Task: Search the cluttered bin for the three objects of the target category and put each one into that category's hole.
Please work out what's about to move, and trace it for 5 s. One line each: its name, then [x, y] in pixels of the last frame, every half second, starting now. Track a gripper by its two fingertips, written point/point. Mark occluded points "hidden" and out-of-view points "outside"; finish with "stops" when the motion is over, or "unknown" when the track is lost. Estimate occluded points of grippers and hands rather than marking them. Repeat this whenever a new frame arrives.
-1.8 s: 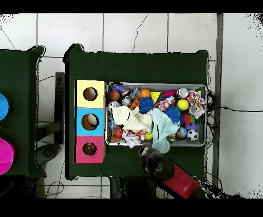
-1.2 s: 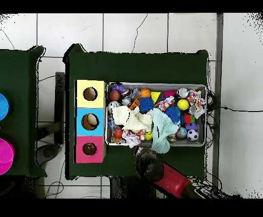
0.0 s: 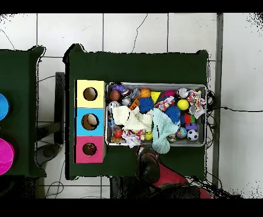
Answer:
gripper: [144, 145]/[151, 148] [144, 145]/[151, 147] [145, 144]/[152, 147] [146, 145]/[152, 148] [149, 147]/[156, 150] [152, 147]/[159, 150] [155, 147]/[162, 150] [157, 147]/[165, 149] [160, 146]/[168, 147] [162, 144]/[169, 146] [167, 144]/[174, 146]

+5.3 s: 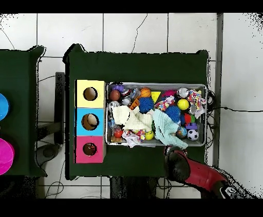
mint green cloth: [168, 130] [168, 129] [168, 129] [169, 127] [168, 124] [168, 124] [170, 126] [173, 128] [174, 129] stops
polka-dot crumpled paper: [165, 104] [165, 104] [165, 104] [165, 104] [165, 104] [165, 104] [165, 103] [162, 103] [160, 104] [160, 106] [160, 109]
gripper: [172, 146]/[179, 148] [173, 147]/[181, 148] [174, 147]/[181, 147] [176, 144]/[184, 144] [186, 125]/[194, 126] [185, 114]/[194, 115] [167, 103]/[175, 103] [152, 107]/[160, 107] [155, 107]/[162, 108] [154, 110]/[161, 112] [153, 114]/[160, 117]

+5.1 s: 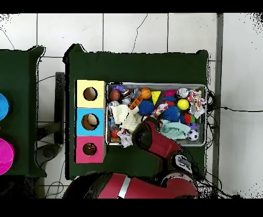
mint green cloth: [174, 130] [174, 131] [173, 134] [175, 137] [179, 138] [181, 138] [181, 137] [180, 135] [177, 133] [175, 133] [172, 132]
polka-dot crumpled paper: [160, 110] [162, 112] [162, 119] [171, 127] [179, 127] [178, 122] [175, 118] [172, 113] [168, 111] [164, 107] [156, 104]
green spiky toy with eyes: hidden hidden [160, 126] [162, 124] [166, 125] [167, 124] [166, 122] [166, 121] hidden hidden [160, 122]
gripper: [153, 115]/[160, 118] [155, 116]/[162, 119] [157, 121]/[163, 124] [164, 129]/[171, 132] [172, 129]/[179, 132] [175, 127]/[182, 129] [169, 122]/[176, 122] [167, 118]/[174, 117] [162, 116]/[170, 116] [157, 112]/[164, 112] [150, 110]/[157, 110]

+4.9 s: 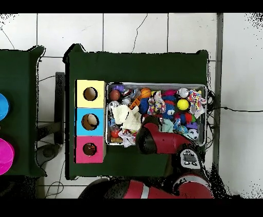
cream cloth: [129, 119] [127, 118] [128, 119] [129, 120] [131, 121] [132, 122] [133, 122] [134, 118] [134, 118] [135, 118] [137, 118]
polka-dot crumpled paper: [157, 104] [152, 105] [153, 112] [154, 113] [154, 113] [154, 113] [154, 113] [154, 113] [154, 113] [156, 112] [160, 110]
white and polka-dot crumpled paper: [130, 138] [129, 138] [129, 138] [129, 138] [129, 138] [127, 138] [126, 136] [123, 134] stops
gripper: [151, 110]/[158, 110] [146, 111]/[153, 112] [147, 120]/[155, 121] [151, 122]/[159, 123] [148, 128]/[155, 129] [139, 139]/[146, 140] [136, 136]/[143, 137] [133, 130]/[140, 130] [133, 129]/[140, 129] [139, 128]/[146, 128] [147, 123]/[155, 124]

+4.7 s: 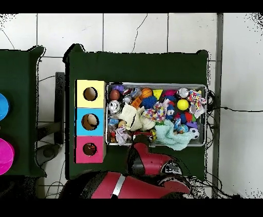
mint green cloth: [173, 136] [175, 136] [176, 136] [175, 136] [174, 135] [174, 135] [174, 135] [176, 136] [179, 135] [182, 135] [185, 134]
cream cloth: [136, 118] [138, 119] [139, 119] [138, 118] [138, 118] [138, 118] [138, 118] [141, 119] [147, 121] [152, 122] [156, 123]
polka-dot crumpled paper: [157, 112] [163, 109] [164, 109] [164, 109] [164, 109] [164, 109] [164, 109] [164, 109] [165, 108] [168, 108] [170, 107]
green spiky toy with eyes: [160, 125] [163, 124] [164, 124] [163, 124] [163, 124] [163, 124] [163, 124] [164, 124] [169, 124] [173, 123] [176, 123]
gripper: [143, 126]/[150, 127] [152, 124]/[160, 124] [153, 123]/[161, 124] [150, 121]/[157, 122] [150, 121]/[157, 122] [153, 121]/[154, 121] [153, 121]/[153, 121] [158, 126]/[158, 126] [165, 127]/[165, 127] [174, 128]/[174, 128] [178, 128]/[178, 128]

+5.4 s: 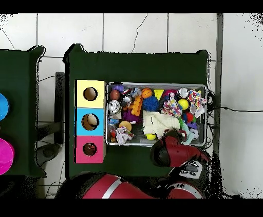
mint green cloth: [186, 133] [187, 133] [187, 133] [186, 133] [184, 133] [182, 133] [180, 134] [178, 136] [176, 136] [174, 136] [173, 136]
cream cloth: [160, 124] [162, 124] [160, 126] [158, 126] [155, 126] [152, 124] [148, 122] [148, 122] [147, 122] [145, 121] [144, 121]
polka-dot crumpled paper: [172, 106] [172, 106] [168, 105] stops
green spiky toy with eyes: [177, 122] [177, 122] [176, 122] [174, 122] [171, 121] [168, 120] [164, 119] [164, 120] [162, 121] [158, 122] [157, 122]
gripper: [181, 128]/[181, 128] [183, 128]/[183, 128] [180, 128]/[187, 129] [178, 126]/[186, 127] [174, 123]/[181, 124] [169, 123]/[177, 123] [163, 118]/[171, 118] [165, 119]/[173, 120] [160, 127]/[168, 128] [150, 129]/[157, 130] [145, 125]/[153, 126]

